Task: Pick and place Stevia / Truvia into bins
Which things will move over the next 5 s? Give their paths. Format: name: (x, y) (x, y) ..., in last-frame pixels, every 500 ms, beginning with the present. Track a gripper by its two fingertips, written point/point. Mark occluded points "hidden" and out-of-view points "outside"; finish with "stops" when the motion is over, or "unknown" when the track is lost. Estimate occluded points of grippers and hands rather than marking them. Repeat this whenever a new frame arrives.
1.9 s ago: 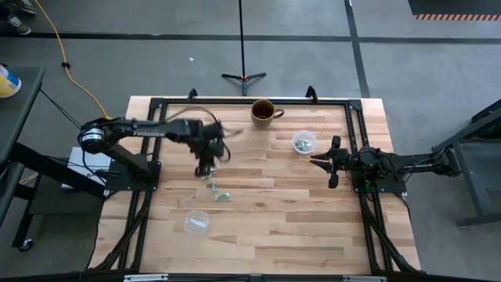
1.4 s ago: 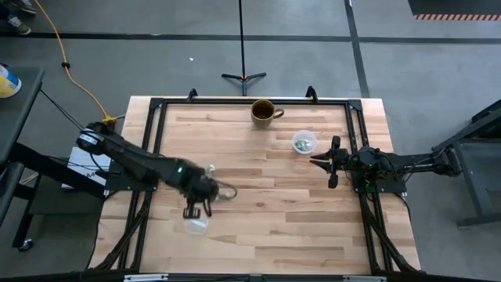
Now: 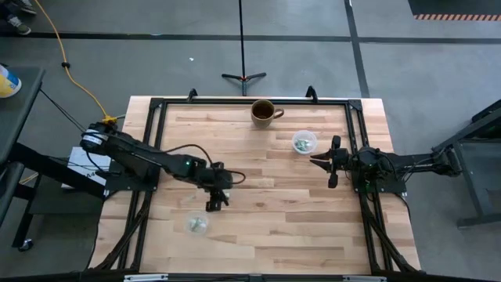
green and white sweetener packet: hidden hidden hidden (214, 186) (214, 186) hidden hidden hidden hidden hidden (201, 224)
robot's left gripper: (229, 187)/(228, 199) (227, 190)/(227, 202) (226, 195)/(225, 196) (214, 201)/(214, 202) (200, 216)/(200, 218) (209, 186)/(209, 199) (214, 178)/(213, 188) (214, 185)/(213, 190) (217, 192)/(216, 195) (202, 217)/(202, 221) (201, 177)/(204, 190)

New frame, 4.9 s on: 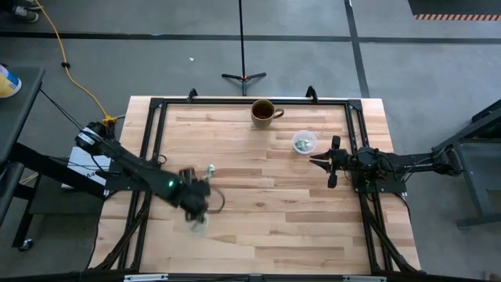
green and white sweetener packet: (207, 176) hidden hidden hidden hidden hidden hidden (198, 227) stops
robot's left gripper: (200, 188)/(202, 201) (202, 169)/(205, 181) (204, 173)/(206, 182) (204, 179)/(204, 181) (206, 199)/(206, 201) (199, 215)/(199, 217) (200, 207)/(199, 218) (213, 166)/(214, 179) (213, 166)/(213, 176) (212, 168)/(212, 176) (215, 170)/(215, 171)

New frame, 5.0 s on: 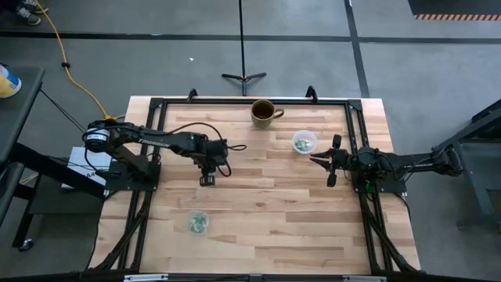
robot's left gripper: (215, 170)/(215, 171) (206, 209)/(206, 211) (204, 211)/(203, 219) (220, 180)/(220, 187) (206, 161)/(206, 163) (197, 161)/(197, 163) (195, 162)/(195, 163) (198, 165)/(198, 167) (199, 160)/(198, 167) stops

